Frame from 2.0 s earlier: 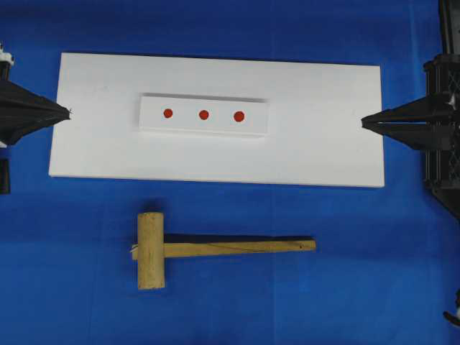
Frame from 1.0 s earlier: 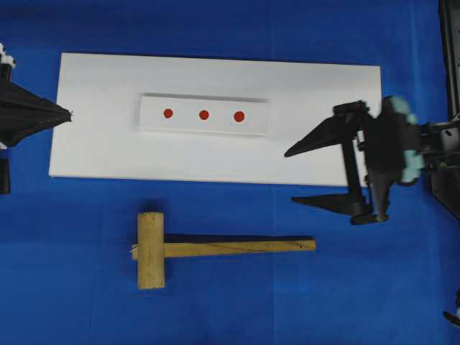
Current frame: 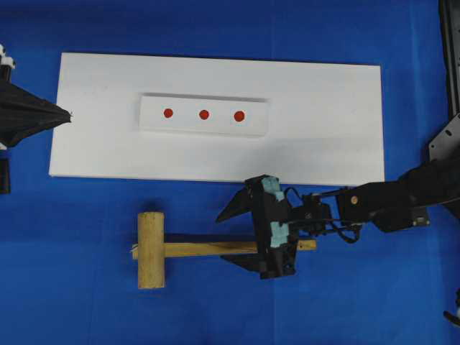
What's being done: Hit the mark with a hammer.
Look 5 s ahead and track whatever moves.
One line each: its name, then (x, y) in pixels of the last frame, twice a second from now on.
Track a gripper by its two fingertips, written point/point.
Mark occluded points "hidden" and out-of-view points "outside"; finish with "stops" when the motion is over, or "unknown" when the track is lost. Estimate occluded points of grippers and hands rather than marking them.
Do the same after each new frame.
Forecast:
wooden mallet: (224, 249) (223, 249) (222, 243) (226, 247) (227, 227) (228, 148) (234, 129) (229, 117) (226, 107) stops
robot's left gripper: (69, 112)/(68, 116) (68, 113)/(67, 116) (62, 112)/(61, 116) (62, 113)/(62, 117) (62, 113)/(61, 117) (63, 113)/(62, 117) (63, 114)/(63, 117) (63, 114)/(63, 117) (63, 114)/(63, 117) (68, 95)/(60, 138) (90, 86)/(80, 143)
robot's right gripper: (222, 263)/(220, 215) (217, 262)/(217, 224) (216, 248)/(216, 241) (218, 249)/(217, 240) (220, 232)/(219, 223) (221, 149)/(222, 141) (224, 133)/(225, 125) (221, 114)/(220, 105) (218, 105)/(217, 98) stops

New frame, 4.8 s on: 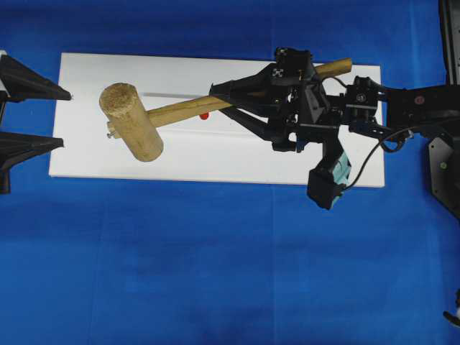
wooden mallet: (226, 106) (226, 106) (226, 106) (226, 106) (226, 107) (226, 110) (226, 115) (226, 121) (226, 125) (226, 127) (232, 125)
robot's left gripper: (73, 88)/(61, 145) (125, 87)/(120, 143) (169, 88)/(168, 142) (170, 99)/(170, 126) (170, 99)/(170, 126) (170, 101)/(170, 130) (170, 111)/(169, 142) (170, 117)/(168, 148) (170, 120)/(168, 151) (170, 120)/(168, 152) (157, 105)/(154, 158)
robot's right gripper: (218, 103)/(217, 96) (218, 103)/(217, 96) (218, 103)/(217, 96) (219, 101)/(218, 93) (222, 116)/(219, 69) (233, 135)/(232, 72) (236, 151)/(237, 88) (236, 133)/(239, 91) (237, 124)/(237, 118) (237, 127)/(238, 121) (243, 127)/(243, 122)

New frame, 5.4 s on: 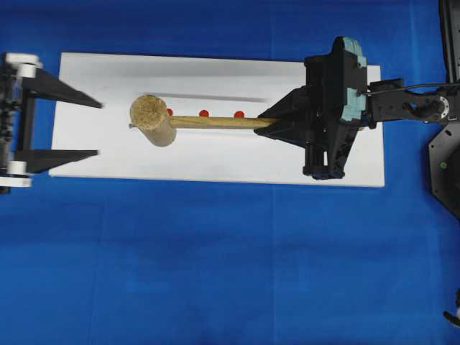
wooden mallet: (249, 123) (245, 112) (244, 86) (239, 113) (240, 106) (255, 109) (271, 112) (285, 115) (298, 116) (312, 118) (301, 121)
robot's left gripper: (103, 100)/(99, 154) (75, 101)/(70, 154) stops
robot's right gripper: (258, 129)/(259, 124) (254, 116)/(255, 111) (254, 95)/(255, 90) (249, 125)/(251, 121) (251, 113)/(253, 109) (287, 108)/(288, 103) (285, 129)/(287, 125) (308, 111)/(310, 106) (326, 112)/(327, 107) (325, 136)/(326, 132) (326, 113)/(328, 108)

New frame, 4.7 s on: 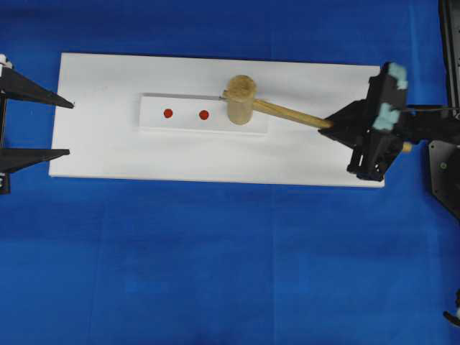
wooden mallet: (317, 119) (291, 122) (266, 126) (250, 129) (240, 133) (236, 134) (236, 134) (238, 134) (240, 134) stops
robot's left gripper: (75, 101)/(70, 154) (75, 101)/(70, 154) (75, 101)/(70, 154) (75, 101)/(70, 154) (108, 103)/(103, 163) (163, 102)/(161, 162) (171, 113)/(171, 153) (171, 119)/(171, 149) (171, 119)/(170, 148) (176, 117)/(178, 141) (176, 132)/(179, 137)
robot's right gripper: (323, 127)/(325, 123) (326, 114)/(327, 110) (292, 128)/(293, 123) (245, 140)/(246, 134) (245, 139)/(246, 134) (245, 139)/(246, 134) (245, 139)/(246, 133) (245, 138)/(245, 133) (238, 155)/(245, 99) (238, 157)/(243, 101) (237, 160)/(241, 104)

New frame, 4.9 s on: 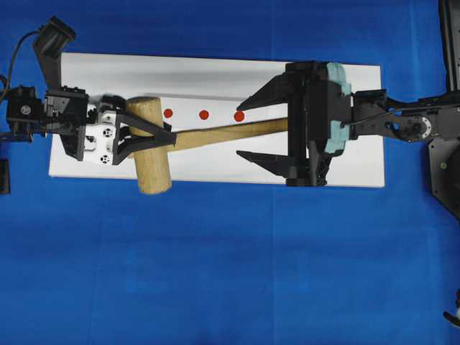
wooden mallet: (242, 135) (241, 142) (241, 145) (241, 144) (257, 141) (266, 137) (259, 171) (248, 214) (241, 226) (233, 238) (228, 246)
robot's left gripper: (176, 128)/(180, 135) (177, 136)/(180, 141) (177, 136)/(180, 141) (177, 133)/(182, 143) (158, 133)/(162, 143) (119, 134)/(121, 144) (113, 112)/(114, 139) (114, 98)/(113, 149) stops
robot's right gripper: (238, 159)/(242, 102) (235, 157)/(238, 107) (238, 143)/(238, 135) (238, 143)/(238, 135) (252, 142)/(252, 134) (265, 140)/(265, 131) (262, 171)/(262, 163) (245, 219)/(245, 211) (233, 236)/(234, 228) (225, 252)/(226, 244) (227, 251)/(227, 244)

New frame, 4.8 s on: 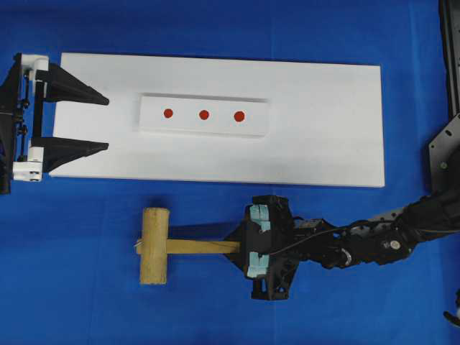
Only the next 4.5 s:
robot's left gripper: (112, 99)/(111, 149) (112, 99)/(111, 149) (112, 98)/(111, 148) (111, 97)/(111, 148) (111, 98)/(111, 149) (105, 97)/(104, 148) (76, 96)/(72, 151) (54, 111)/(46, 165) (53, 115)/(46, 168) (54, 116)/(46, 169)
robot's right gripper: (226, 252)/(227, 245) (227, 249)/(228, 242) (223, 263)/(229, 219) (223, 257)/(227, 209) (235, 187)/(245, 144) (262, 164)/(271, 119) (339, 150)/(343, 103) (364, 146)/(371, 103) stops

